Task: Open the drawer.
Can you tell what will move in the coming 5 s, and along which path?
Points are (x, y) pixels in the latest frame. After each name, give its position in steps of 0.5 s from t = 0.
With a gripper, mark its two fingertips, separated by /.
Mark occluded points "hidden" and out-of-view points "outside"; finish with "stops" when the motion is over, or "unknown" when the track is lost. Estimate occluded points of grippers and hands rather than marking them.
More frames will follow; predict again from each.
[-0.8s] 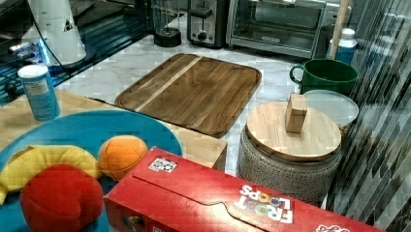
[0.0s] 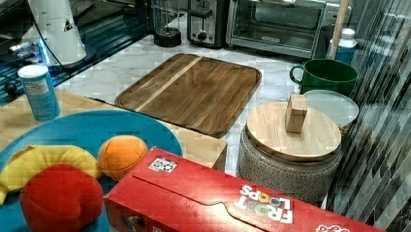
wooden drawer with black handle: (104, 160) (104, 160) (104, 160) (104, 160) (104, 160) (104, 160) (104, 160) (106, 159) (108, 157) (118, 148) (131, 136)
black robot gripper: outside (198, 22)/(215, 12) (187, 47)/(205, 36) (176, 72)/(196, 60) (164, 97)/(186, 84) (156, 109)/(180, 97) (148, 121)/(173, 109) (146, 125)/(172, 112) (148, 122)/(174, 109) (158, 116)/(182, 104) (170, 107)/(191, 97)

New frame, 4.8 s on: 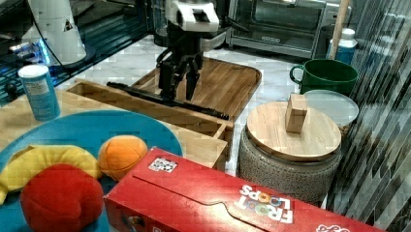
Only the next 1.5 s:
wooden drawer with black handle: (127, 140) (138, 130) (148, 121) (159, 111)
black robot gripper: (167, 110)/(189, 100) (175, 102)/(195, 92) (183, 94)/(201, 85) (190, 86)/(207, 77)

